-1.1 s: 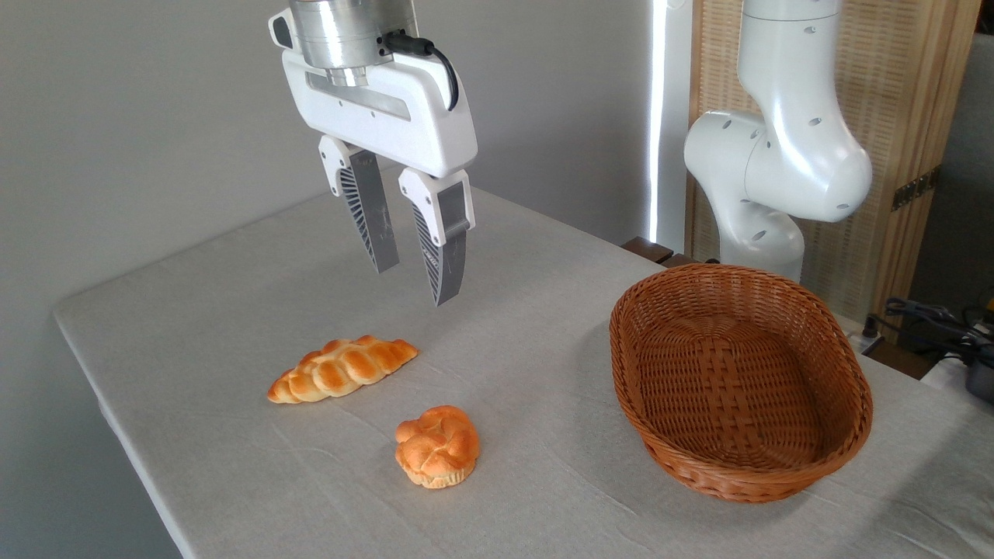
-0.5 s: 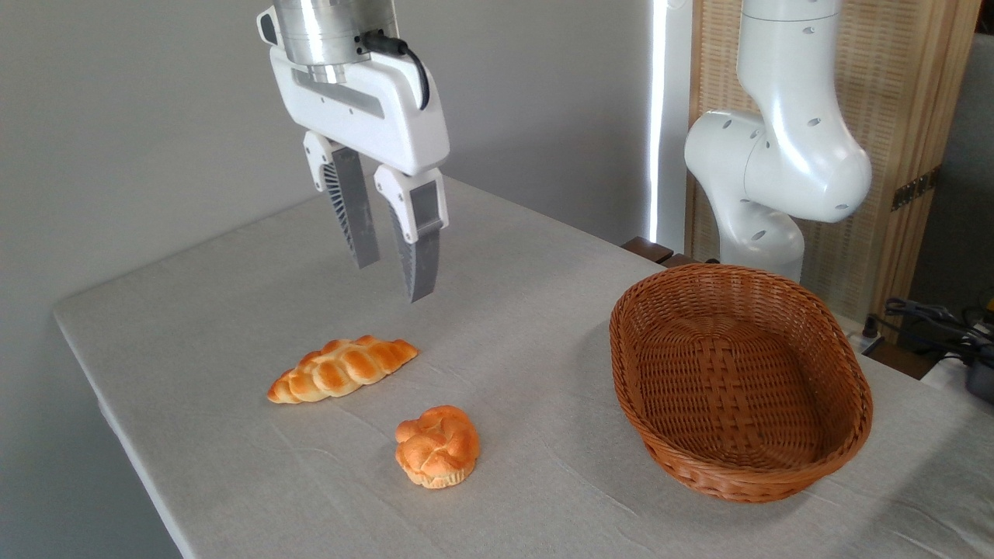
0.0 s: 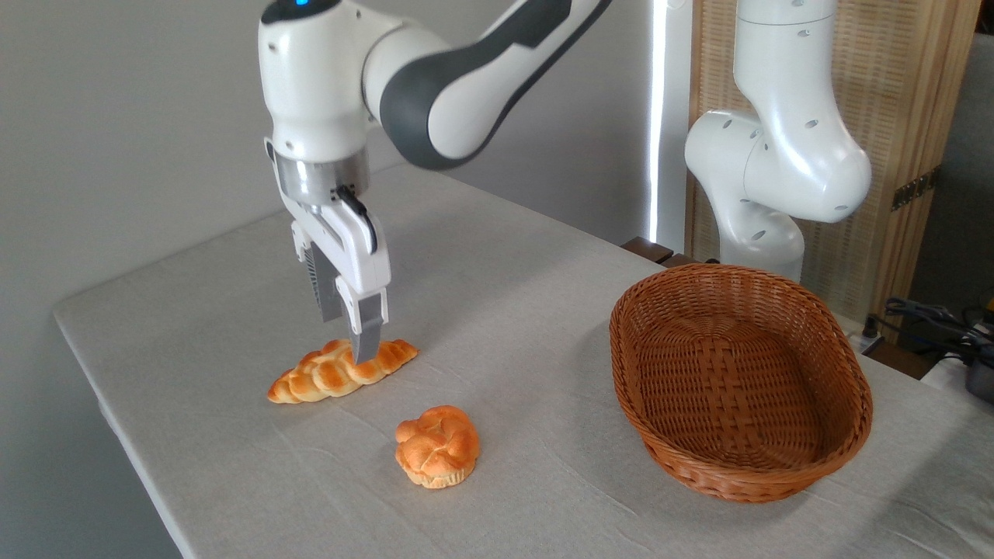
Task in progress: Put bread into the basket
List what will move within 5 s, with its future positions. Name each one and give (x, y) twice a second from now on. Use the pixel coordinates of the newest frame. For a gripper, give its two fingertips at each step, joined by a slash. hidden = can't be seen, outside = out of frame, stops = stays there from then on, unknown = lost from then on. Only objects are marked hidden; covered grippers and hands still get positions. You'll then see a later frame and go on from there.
long braided bread: (342, 370) (342, 370) (404, 333) (466, 296) (592, 287) (691, 308) (700, 314) (713, 339) (721, 356) stops
robot gripper: (332, 318)/(367, 360) (339, 346)/(368, 380) (400, 313)/(425, 340) (462, 281)/(482, 300) (589, 274)/(607, 290) (692, 297)/(709, 315) (701, 302)/(724, 330) (705, 298)/(735, 335) (613, 250)/(646, 291) (495, 227)/(535, 267) (405, 241)/(453, 277)

